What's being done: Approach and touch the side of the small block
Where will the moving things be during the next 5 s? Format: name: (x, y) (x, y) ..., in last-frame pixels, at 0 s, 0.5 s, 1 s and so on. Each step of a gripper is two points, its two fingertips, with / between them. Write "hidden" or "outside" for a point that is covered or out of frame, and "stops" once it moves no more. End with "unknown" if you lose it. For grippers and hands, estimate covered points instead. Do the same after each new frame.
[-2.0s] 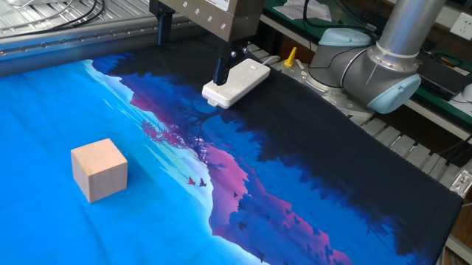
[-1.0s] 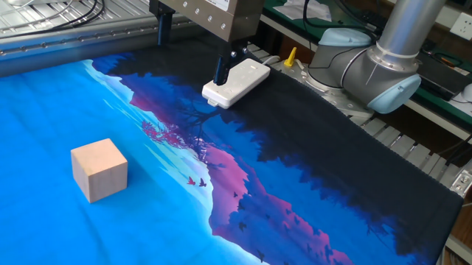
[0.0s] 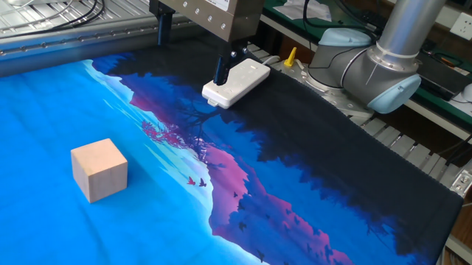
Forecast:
gripper: (219, 81)/(165, 47) (195, 66)/(192, 63) (200, 68)/(197, 66) (197, 66)/(194, 64) (195, 65)/(192, 63) (195, 65)/(192, 63) (185, 71)/(181, 69) (172, 99)/(168, 96) (161, 123)/(157, 120) (153, 135)/(150, 132) (154, 138)/(151, 135)

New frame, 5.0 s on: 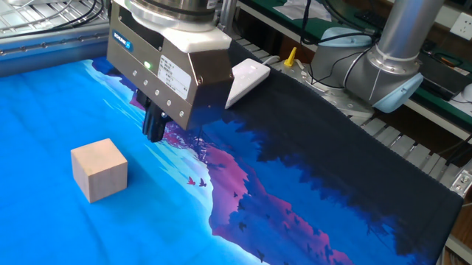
gripper: (154, 138)/(151, 135) (158, 141)/(155, 138) (168, 138)/(164, 135) (163, 134)/(160, 131) (158, 141)/(155, 138) (140, 183)/(137, 179) (136, 197)/(133, 194) (135, 195)/(132, 192) (130, 187)/(127, 184) (124, 183)/(121, 180) (119, 180)/(116, 177)

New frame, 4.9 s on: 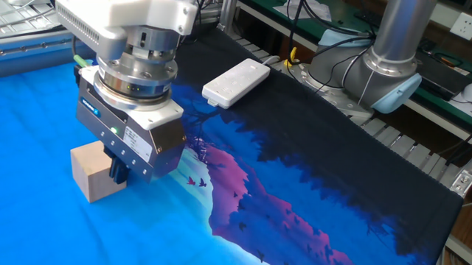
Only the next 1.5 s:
gripper: (119, 180)/(116, 178) (118, 180)/(114, 177) (118, 183)/(115, 180) (121, 165)/(117, 162)

